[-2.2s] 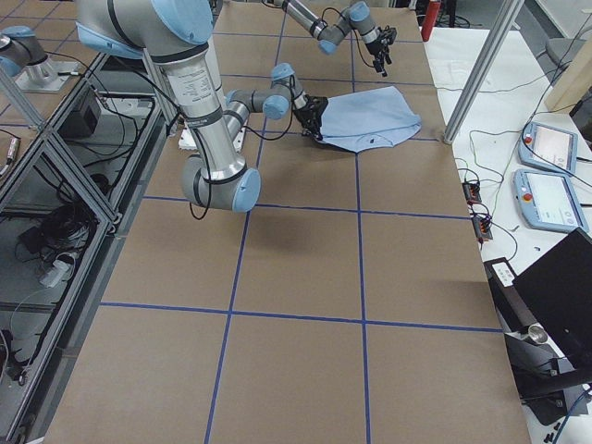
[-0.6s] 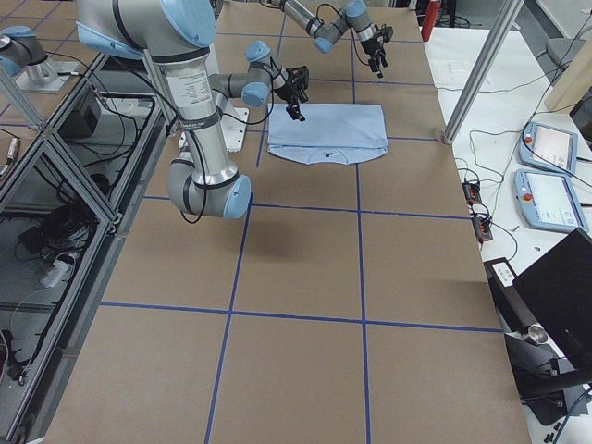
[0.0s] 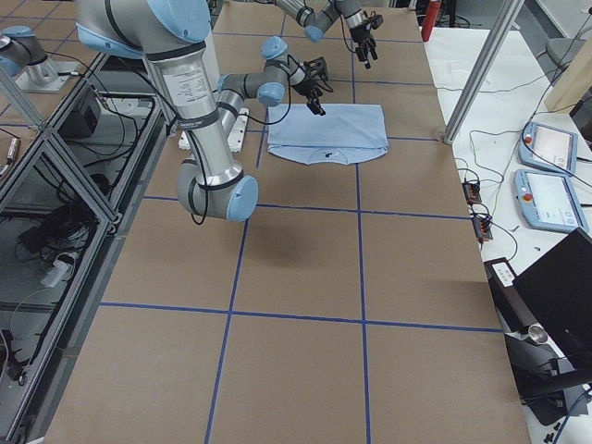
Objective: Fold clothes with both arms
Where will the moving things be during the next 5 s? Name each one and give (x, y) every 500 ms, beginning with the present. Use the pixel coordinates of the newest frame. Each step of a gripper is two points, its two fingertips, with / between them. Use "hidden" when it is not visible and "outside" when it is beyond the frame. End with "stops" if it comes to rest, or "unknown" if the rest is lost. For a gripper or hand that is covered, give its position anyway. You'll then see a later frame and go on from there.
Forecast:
robot's left gripper: (375, 61)/(369, 70) (363, 59)/(355, 68) (359, 56)/(350, 65) stops
robot's right gripper: (320, 97)/(323, 115) (317, 113)/(323, 126) (299, 121)/(306, 131) (283, 125)/(292, 133) (274, 132)/(281, 138) (270, 136)/(276, 141) (271, 138)/(274, 141) (272, 137)/(273, 138) stops

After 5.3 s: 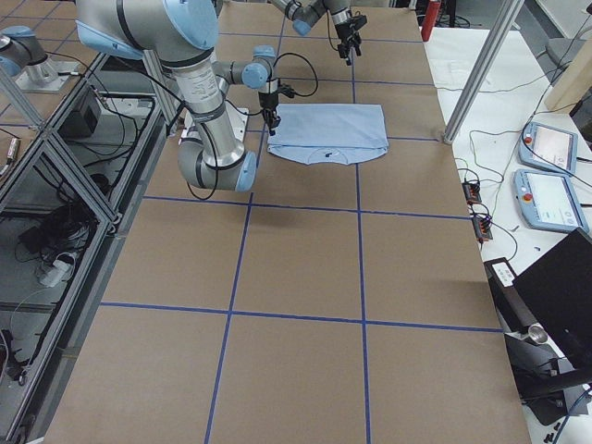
robot's right gripper: (272, 135)/(272, 135) (271, 137)/(271, 137) (261, 145)/(261, 145) (264, 143)/(265, 147) (272, 134)/(274, 146) (274, 140)/(279, 150) (276, 147)/(281, 157) (279, 152)/(284, 161) (284, 159)/(288, 168) (298, 151)/(301, 161) (323, 139)/(326, 151)

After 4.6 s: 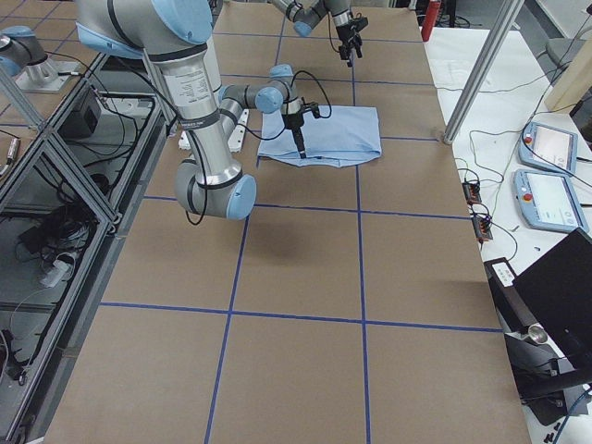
robot's left gripper: (360, 60)/(350, 68) (359, 60)/(350, 68) (359, 60)/(350, 69) (359, 60)/(350, 69) (359, 60)/(351, 69) (359, 60)/(350, 68) (359, 60)/(350, 68) (359, 60)/(350, 68) (358, 59)/(351, 67) (345, 63)/(339, 67) (311, 77)/(311, 79)
robot's right gripper: (301, 148)/(304, 158) (326, 139)/(328, 151) (331, 143)/(334, 154) (331, 144)/(334, 155) (331, 144)/(334, 155) (331, 144)/(334, 155) (330, 149)/(333, 159) (331, 159)/(335, 168) (332, 152)/(337, 163) (326, 128)/(326, 145) (311, 133)/(304, 154)

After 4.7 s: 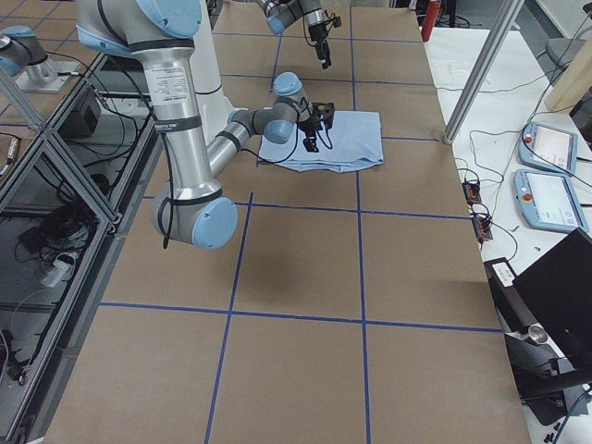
robot's left gripper: (332, 67)/(328, 70) (300, 86)/(302, 87) (281, 103)/(284, 105) (273, 108)/(276, 110) (269, 109)/(272, 112) (268, 111)/(269, 113) stops
robot's right gripper: (321, 130)/(318, 150) (305, 134)/(296, 154) (299, 137)/(288, 156) (297, 135)/(287, 154) (295, 134)/(285, 154) (294, 133)/(284, 153) (293, 133)/(283, 152) (285, 133)/(274, 147) (278, 142)/(267, 154) (274, 145)/(262, 157) (270, 146)/(258, 157)

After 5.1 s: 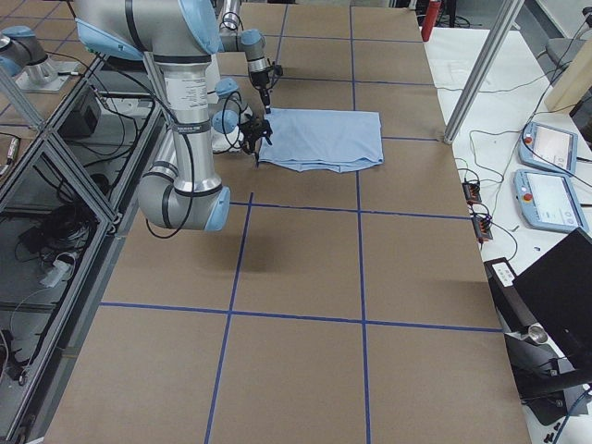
light blue shirt: (323, 141) (323, 140) (324, 140) (321, 137) (314, 132) (310, 130) (308, 131) (314, 133) (320, 135) stops
robot's left gripper: (269, 115)/(269, 115) (269, 114)/(269, 114) (268, 114)/(269, 114) (268, 114)/(269, 114) (265, 99)/(265, 99) (259, 73)/(259, 73) (287, 77)/(287, 77) (320, 85)/(320, 85) (334, 99)/(334, 99) (337, 105)/(337, 105) (337, 99)/(337, 104)
robot's right gripper: (270, 146)/(258, 157) (272, 145)/(261, 156) (274, 143)/(265, 152) (271, 147)/(270, 148) (272, 132)/(271, 133) (263, 110)/(263, 110) (282, 116)/(282, 117) (317, 122)/(316, 123) (342, 134)/(341, 135) (345, 138)/(344, 139) (346, 132)/(340, 141)

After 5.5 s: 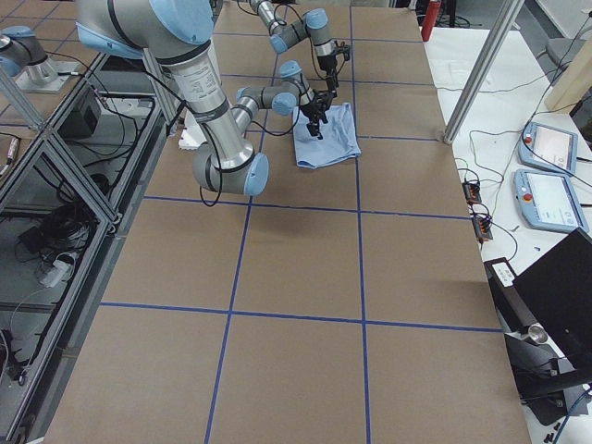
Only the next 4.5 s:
robot's left gripper: (336, 89)/(335, 98) (336, 89)/(334, 98) (336, 90)/(334, 99) (336, 98)/(335, 109) (338, 102)/(337, 113) (339, 106)/(338, 118) (353, 97)/(353, 110) (359, 91)/(359, 104) (359, 79)/(357, 91) (355, 50)/(350, 61)
robot's right gripper: (326, 125)/(322, 139) (344, 140)/(341, 154) (367, 152)/(364, 165) (374, 144)/(371, 160) (374, 143)/(371, 159) (374, 143)/(371, 159) (373, 145)/(371, 160) (372, 145)/(370, 161) (373, 148)/(372, 164) (372, 162)/(376, 180)

